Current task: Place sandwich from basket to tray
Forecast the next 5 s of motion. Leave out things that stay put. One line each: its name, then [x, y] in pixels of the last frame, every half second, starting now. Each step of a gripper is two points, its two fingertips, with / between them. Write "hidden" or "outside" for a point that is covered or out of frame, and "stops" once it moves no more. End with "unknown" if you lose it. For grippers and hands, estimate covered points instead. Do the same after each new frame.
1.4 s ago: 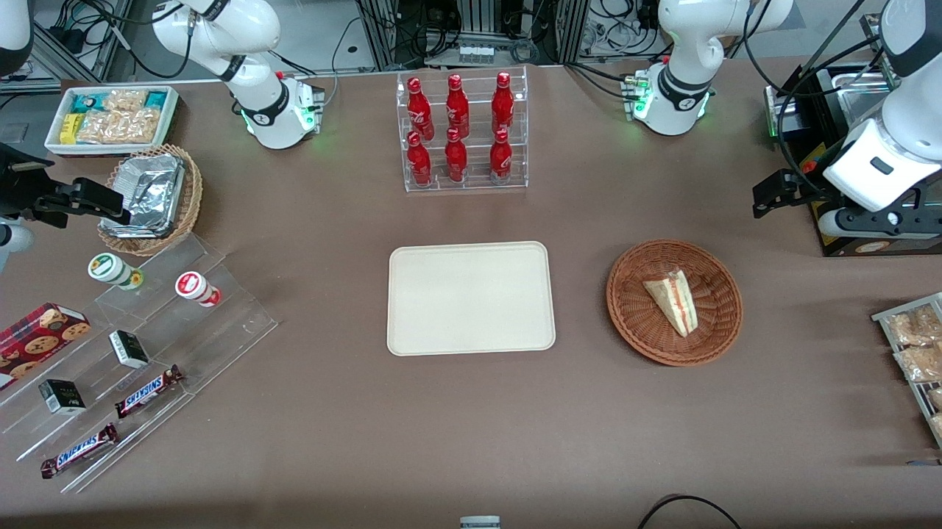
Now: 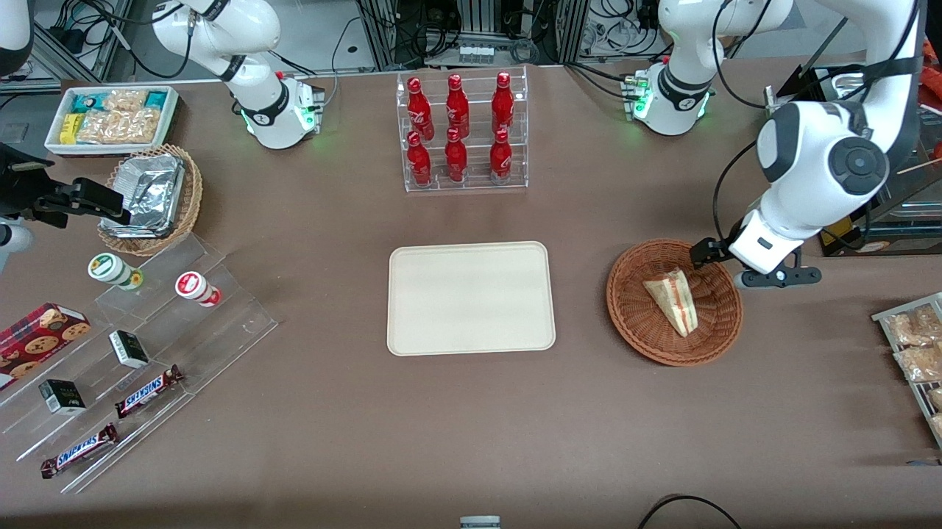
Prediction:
triangular sandwich: [673, 301] [673, 301] [673, 301] [673, 301] [672, 301] [659, 299] [625, 297] [561, 294] [497, 292] [473, 298] [469, 303]
gripper: [697, 265]/[741, 262] [677, 277]/[714, 260] [668, 290]/[697, 266] [662, 296]/[689, 271] [666, 293]/[677, 281] [673, 287]/[678, 282] [622, 276]/[628, 273] [551, 270]/[558, 268] [484, 270]/[491, 269] [467, 283]/[473, 281] [462, 288]/[475, 284]

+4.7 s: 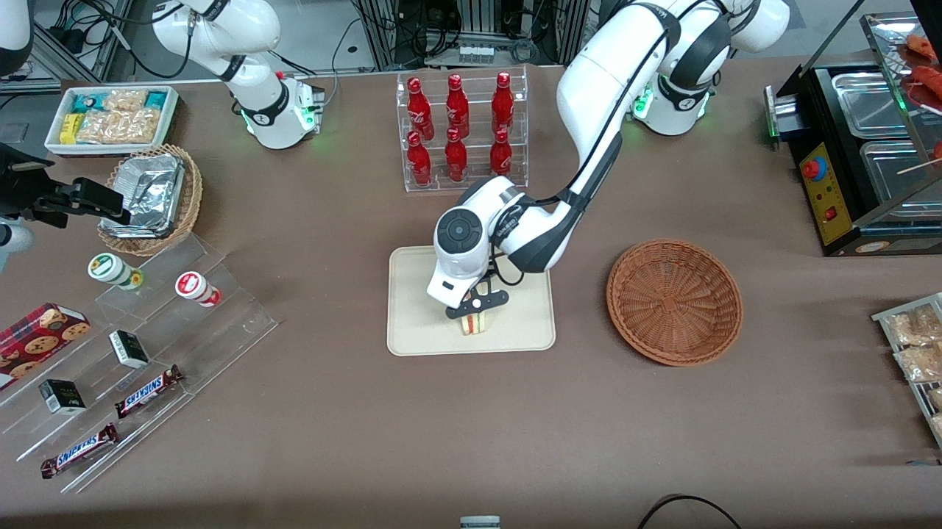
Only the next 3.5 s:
gripper: [466, 286]/[472, 285] [454, 288]/[480, 280] [453, 274]/[496, 263] [501, 290]/[546, 273] [564, 287]/[612, 275] [612, 273]/[662, 266] [684, 235]/[738, 238] [726, 208]/[782, 213]

